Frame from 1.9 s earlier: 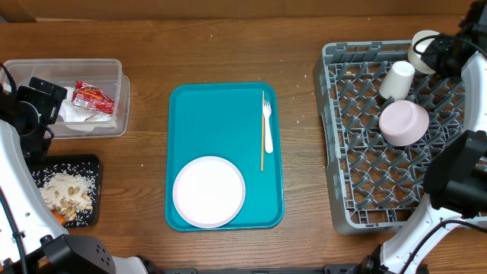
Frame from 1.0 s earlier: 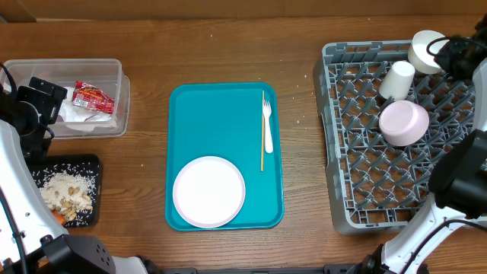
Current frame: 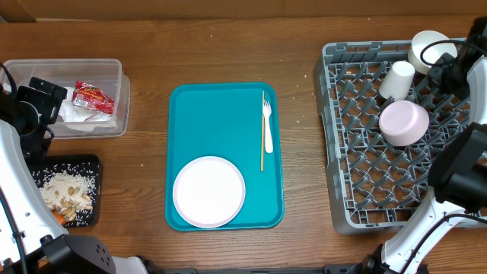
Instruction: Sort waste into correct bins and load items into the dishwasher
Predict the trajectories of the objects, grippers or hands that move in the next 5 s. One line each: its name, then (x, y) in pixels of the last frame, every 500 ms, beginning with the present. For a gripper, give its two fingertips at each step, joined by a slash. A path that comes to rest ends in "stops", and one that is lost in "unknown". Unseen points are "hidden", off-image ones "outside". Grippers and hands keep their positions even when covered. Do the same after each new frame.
white bowl: (432, 52) (431, 53) (430, 55) (433, 56) (436, 55) (439, 54) (436, 55) (444, 62) (449, 53) (445, 57) (443, 76)
robot's right gripper: (437, 85)/(437, 85) (443, 28)/(468, 39) (398, 49)/(418, 52) (411, 53)/(412, 53) (424, 41)/(424, 41) outside (442, 46)/(442, 46) (449, 53)/(449, 53) (455, 44)/(455, 44) (445, 52)/(445, 52) (464, 72)/(464, 72)

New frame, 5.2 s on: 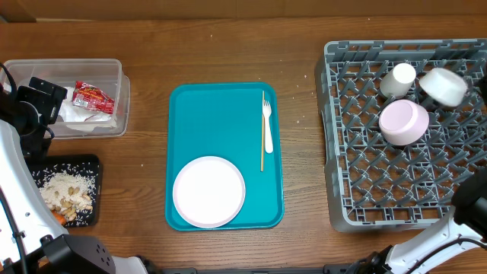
white bowl: (444, 87) (438, 90) (435, 92) (435, 92) (435, 92) (435, 92) (435, 92) (435, 92) (435, 92) hidden hidden
pale pink plate: (208, 192) (208, 192) (208, 192) (208, 192) (208, 192) (208, 192) (210, 187) (222, 165) (280, 113) (361, 58) (365, 54)
robot's right gripper: (474, 86)/(475, 88) (470, 31)/outside (270, 89)/(307, 88) (228, 133)/(263, 121) (243, 180)/(262, 171) (237, 187)/(250, 182) (245, 178)/(247, 178) (250, 173)/(250, 173) (324, 105)/(324, 105) (402, 71)/(402, 71) (406, 76)/(406, 76)

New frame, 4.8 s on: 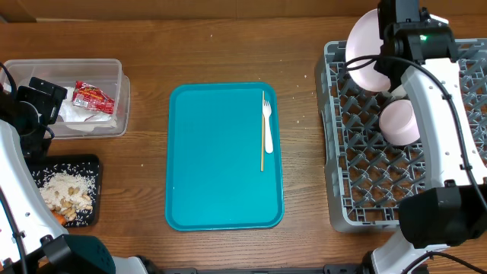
pale pink plate: (376, 49) (348, 60) (352, 65) (349, 69) stops
white plastic fork: (268, 126) (268, 126) (268, 126) (268, 126) (268, 126) (268, 126) (268, 126) (268, 126) (257, 132) (256, 133) (261, 130)
wooden chopstick: (263, 131) (263, 131) (263, 131) (263, 131) (263, 131) (263, 131) (263, 131) (263, 131) (254, 132) (252, 132) (256, 135)
robot's right gripper: (411, 71)/(411, 72) (384, 81)/(384, 81) (391, 78)/(393, 79) (361, 74)/(369, 78) (320, 51)/(345, 58) (253, 99)/(270, 96) (255, 125)/(270, 124) (259, 135)/(273, 133) (253, 146)/(263, 143) (258, 143)/(261, 142) (262, 142)/(263, 142)

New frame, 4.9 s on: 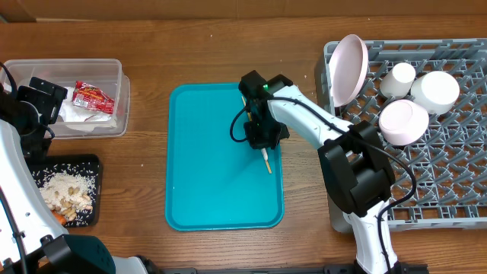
white plastic fork: (258, 135) (275, 111) (326, 87) (377, 69) (388, 69) (374, 89) (358, 103) (352, 106) stops
robot's right gripper: (263, 145)/(264, 145) (266, 130)/(267, 130) (339, 98)/(340, 98) (383, 84)/(385, 85) (380, 89)/(381, 90) (372, 99)/(375, 99) (367, 106)/(373, 107) (361, 70)/(373, 72) (247, 107)/(270, 98) (254, 137)/(267, 132) (257, 135)/(258, 134)

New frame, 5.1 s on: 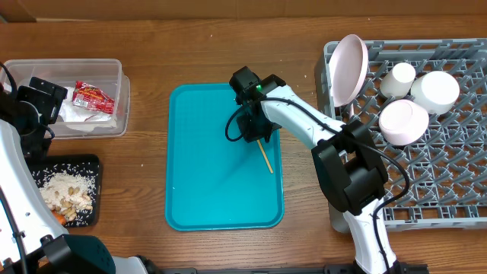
wooden chopstick: (256, 135) (277, 103) (393, 69) (387, 81) (374, 92) (366, 102) (359, 112) (356, 116) stops
robot's right gripper: (257, 135)/(258, 135) (283, 98)/(284, 98) (394, 73)/(394, 73) (382, 87)/(382, 87) (368, 91)/(378, 91) (363, 91)/(381, 95) (355, 104)/(393, 115) (338, 156)/(376, 163) (340, 157)/(378, 165) (339, 157)/(376, 164) (331, 151)/(367, 145)

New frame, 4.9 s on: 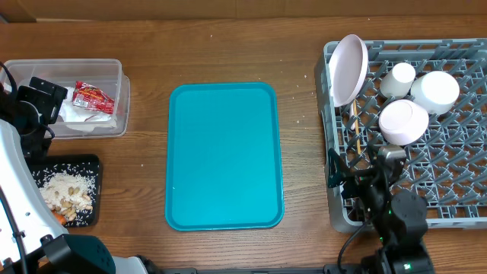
robot's left gripper: (50, 139)/(64, 97) (50, 139)/(64, 97) (50, 139)/(64, 97) (50, 139)/(64, 97) (50, 139)/(64, 97) (52, 146)/(68, 105) (73, 129)/(105, 102) (115, 143)/(152, 135) (124, 164)/(161, 159) (138, 167)/(176, 169) (139, 160)/(179, 164)
robot's right gripper: (331, 150)/(367, 145) (343, 153)/(382, 147) (350, 150)/(391, 144) (346, 155)/(387, 151) stops

